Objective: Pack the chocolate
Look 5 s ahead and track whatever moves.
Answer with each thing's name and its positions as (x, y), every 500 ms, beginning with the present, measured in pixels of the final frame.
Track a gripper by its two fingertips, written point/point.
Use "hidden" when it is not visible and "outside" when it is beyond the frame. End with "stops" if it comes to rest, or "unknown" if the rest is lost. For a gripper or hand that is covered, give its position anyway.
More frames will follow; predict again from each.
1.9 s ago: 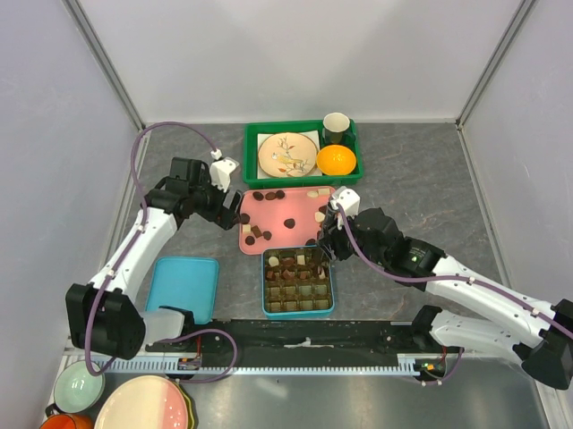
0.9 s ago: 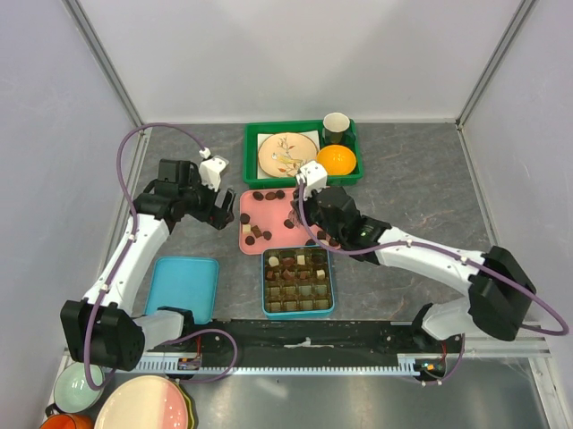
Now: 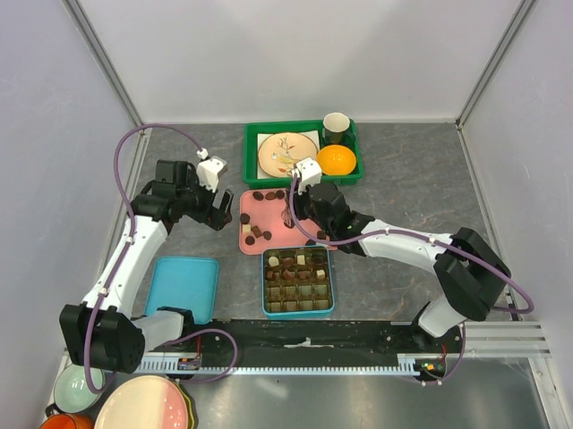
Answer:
metal tongs: (290, 206) (291, 205) (295, 199) (277, 251) (275, 263) (270, 243) (266, 221) (259, 209) stops
dark heart chocolate: (289, 223) (290, 223) (287, 218) (270, 271) (270, 286) (271, 289) stops
robot's right gripper: (287, 198)/(299, 192) (288, 198)/(296, 194) (291, 195)/(297, 191) (271, 250)/(277, 244) (269, 264)/(277, 255) (273, 258)/(278, 252) (266, 213)/(271, 209) (253, 211)/(260, 205) (249, 206)/(258, 199) stops

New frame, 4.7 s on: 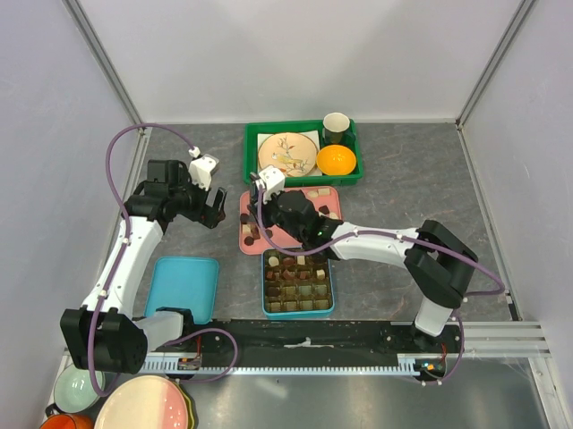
metal tongs: (253, 207) (255, 210) (256, 212) (266, 213) (266, 211) (266, 210) (265, 208) (266, 209) (270, 204) (280, 207) (290, 265)
brown rectangular chocolate: (255, 233) (254, 233) (254, 232) (262, 225) (263, 223) (263, 222) (263, 221) (264, 221) (265, 216) (269, 220) (284, 281)
robot's right gripper: (249, 205)/(259, 198) (251, 209)/(260, 202) (252, 211)/(261, 205) (263, 209)/(273, 203) (265, 208)/(277, 201) (261, 207)/(273, 200) (261, 207)/(273, 200) (263, 209)/(273, 203) (267, 206)/(273, 202) (273, 202)/(279, 197) (284, 268)/(289, 263)

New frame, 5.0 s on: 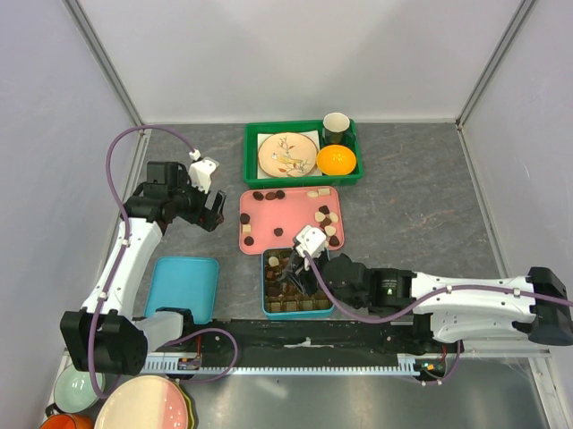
metal tongs: (290, 268) (295, 270) (294, 267) (294, 236) (287, 211) (283, 211) (280, 212) (281, 211) (290, 203) (305, 196) (317, 196)
dark round chocolate: (278, 231) (278, 231) (278, 231) (278, 231) (278, 231) (278, 231) (279, 231) (280, 231) (306, 234) stops
robot's right gripper: (284, 268)/(289, 263) (290, 269)/(296, 263) (286, 266)/(296, 256) (287, 240)/(294, 235) (284, 208)/(294, 202) (275, 208)/(290, 201) (276, 210)/(290, 204) (278, 209)/(287, 204) (284, 199)/(290, 196) (302, 197)/(314, 192) (315, 196)/(329, 191)

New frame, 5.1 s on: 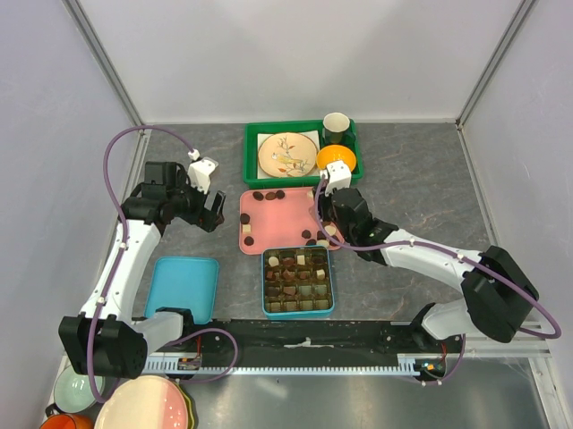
metal tongs: (318, 197) (316, 198) (314, 201) (311, 205) (312, 208) (306, 210) (305, 205) (306, 197) (298, 205) (287, 213) (288, 216)
dark round chocolate: (306, 234) (306, 234) (306, 234) (306, 234) (306, 234) (298, 237) (297, 240) stops
robot's left gripper: (198, 204)/(223, 219) (198, 203)/(222, 218) (198, 203)/(222, 218) (198, 203)/(222, 218) (197, 204)/(222, 219) (197, 204)/(222, 219) (197, 203)/(221, 218) (196, 203)/(221, 218) (202, 192)/(226, 207) (214, 184)/(236, 200) (209, 183)/(233, 199)
robot's right gripper: (316, 197)/(331, 192) (318, 197)/(331, 193) (308, 201)/(319, 198) (302, 205)/(316, 199) (309, 209)/(323, 203) (304, 209)/(317, 204) (299, 207)/(310, 202) (302, 204)/(309, 200) (289, 214)/(297, 207) (280, 218)/(293, 206) (282, 219)/(294, 209)

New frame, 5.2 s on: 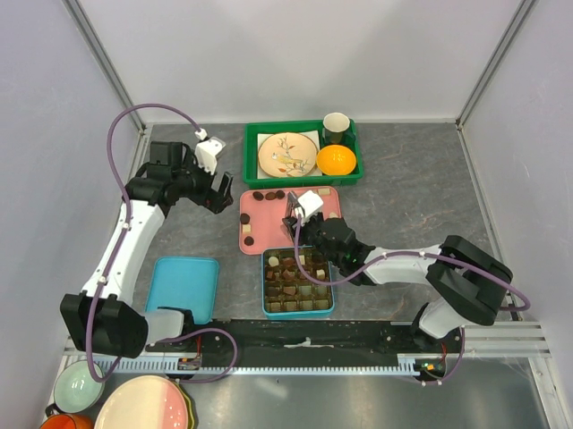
metal tongs: (289, 215) (293, 212) (297, 208) (305, 211) (307, 253) (308, 254) (308, 237) (307, 210) (306, 195) stops
white heart chocolate: (291, 234) (293, 233) (297, 229) (302, 229) (308, 275) (307, 287) stops
robot's left gripper: (208, 184)/(232, 200) (204, 186)/(229, 202) (204, 187)/(228, 204) (205, 194)/(229, 210) stops
robot's right gripper: (284, 218)/(295, 209) (286, 216)/(296, 209) (291, 211)/(299, 205) (299, 215)/(306, 208) (301, 265)/(306, 255) (298, 271)/(307, 256) (297, 230)/(308, 220) (299, 202)/(313, 193) (299, 204)/(312, 196) (299, 199)/(312, 193) (299, 197)/(307, 193)

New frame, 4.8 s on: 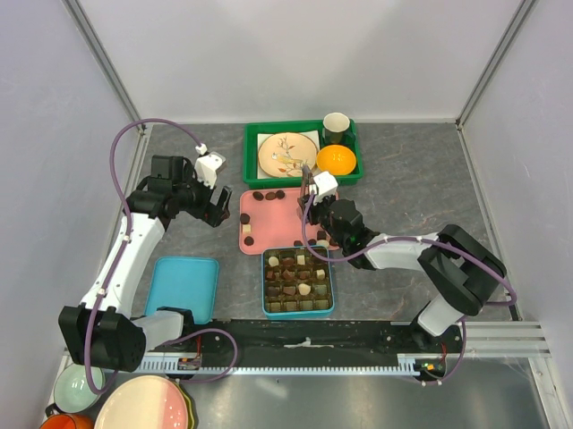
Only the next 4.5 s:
metal tongs: (304, 193) (308, 194) (320, 215) (325, 246) (324, 244) (321, 215) (318, 186) (313, 168) stops
dark square chocolate: (305, 214) (305, 215) (312, 240) (321, 279) (321, 288) stops
robot's right gripper: (299, 198)/(309, 193) (300, 193)/(308, 189) (315, 219)/(321, 212) (318, 256)/(323, 250) (318, 263)/(327, 252) (318, 232)/(326, 225) (310, 186)/(321, 180) (307, 170)/(319, 165) (305, 176)/(316, 170) (306, 176)/(317, 169)

